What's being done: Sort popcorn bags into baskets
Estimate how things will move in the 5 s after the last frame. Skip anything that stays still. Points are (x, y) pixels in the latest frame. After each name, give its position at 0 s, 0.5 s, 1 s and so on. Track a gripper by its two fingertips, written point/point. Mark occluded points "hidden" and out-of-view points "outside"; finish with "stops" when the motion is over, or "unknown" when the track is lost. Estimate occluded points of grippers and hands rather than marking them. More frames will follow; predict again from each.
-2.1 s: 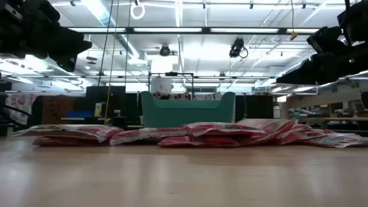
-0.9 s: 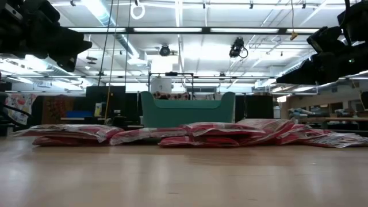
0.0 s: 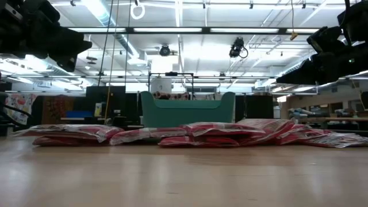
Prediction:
robot's right gripper: (275, 82)/(275, 82) (273, 74)/(273, 75) (273, 43)/(273, 44) (264, 43)/(264, 44) (254, 67)/(253, 67) (251, 79)/(251, 80) (253, 85)/(253, 85) (272, 111)/(264, 107) (277, 132)/(260, 113) (280, 145)/(265, 125) (263, 142)/(256, 129)

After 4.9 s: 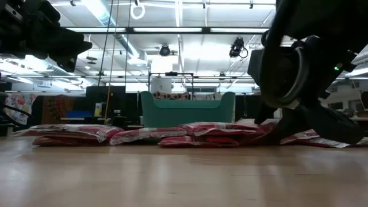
red popcorn bag: (252, 132) (244, 131) (247, 91) (214, 59) (203, 69) (203, 85) (197, 96) hidden hidden hidden hidden
red popcorn bag: (219, 129) (217, 125) (177, 125) (183, 125) stops
red popcorn bag: (271, 133) (268, 133) (259, 133) stops
red popcorn bag: (198, 141) (193, 141) stops
robot's right gripper: (267, 142)/(257, 124) (255, 128)/(254, 127) (254, 72)/(253, 71) (216, 35)/(216, 35) (198, 48)/(198, 48) (199, 69)/(199, 69) (194, 84)/(197, 84) (157, 63)/(162, 68) (161, 44)/(165, 46) (169, 67)/(177, 69) (161, 99)/(170, 91)

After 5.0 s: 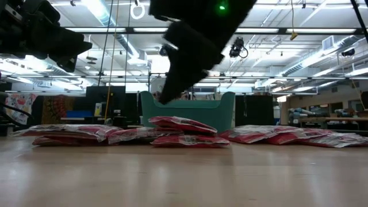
red popcorn bag: (183, 125) (183, 125) (192, 126) (199, 129) (191, 105) (185, 93) (180, 86) (175, 83) (174, 98) hidden hidden
robot's right gripper: (161, 99)/(170, 91) (169, 119)/(176, 105) (189, 130)/(191, 118) (198, 136)/(198, 133) (189, 83)/(189, 83) (178, 33)/(179, 33) (182, 33)/(182, 33) (174, 66)/(174, 66) (182, 85)/(182, 85) (207, 93)/(211, 92) (198, 77)/(204, 76)

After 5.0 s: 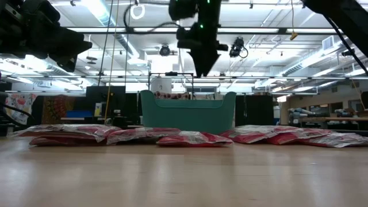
red popcorn bag: (257, 133) (257, 133) (257, 133) (257, 133) (257, 133) (243, 117) (228, 100) (190, 66) (175, 65) (176, 92) (186, 102)
red popcorn bag: (295, 136) (295, 136) (295, 136) (295, 136) (295, 136) (290, 135) (286, 135) stops
robot's right gripper: (198, 77)/(204, 76) (189, 68)/(195, 67) (226, 90)/(230, 87) (266, 119)/(262, 112) (275, 143)/(265, 128) (266, 142)/(263, 136) (239, 83)/(238, 82) (200, 38)/(200, 38) (184, 37)/(184, 37) (179, 77)/(180, 77) (191, 95)/(192, 95)

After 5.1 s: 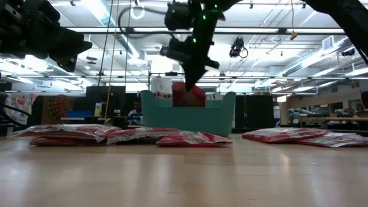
red popcorn bag: (189, 103) (175, 94) (173, 93) hidden hidden hidden hidden hidden hidden hidden hidden
red popcorn bag: (285, 135) (285, 135) (285, 135) (285, 135) (285, 135) (285, 135) (285, 135) (283, 135) (281, 135) (277, 131) (253, 104)
robot's right gripper: (186, 89)/(186, 89) (168, 71)/(169, 71) (183, 80)/(184, 81) (206, 88)/(212, 88) (207, 81)/(213, 80) (227, 83)/(230, 81) (260, 98)/(258, 93) (293, 129)/(286, 121) (304, 145)/(293, 133) (298, 138)/(296, 136) (257, 80)/(257, 80)

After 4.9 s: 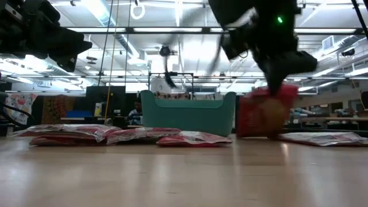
red popcorn bag: (266, 112) (201, 70) (169, 56) hidden hidden hidden hidden hidden hidden hidden hidden
red popcorn bag: (144, 135) (144, 135) (144, 135) (144, 135) (144, 135) (144, 135) (144, 135) (144, 135) (144, 135) (151, 129) (161, 82)
robot's right gripper: (273, 93)/(272, 93) (214, 39)/(214, 39) (186, 36)/(187, 36) (183, 60)/(184, 60) (197, 89)/(199, 89) (202, 88)/(208, 87) (150, 59)/(155, 60) (130, 113)/(137, 104) (143, 140)/(145, 126) (151, 135)/(151, 134) (170, 51)/(170, 51)

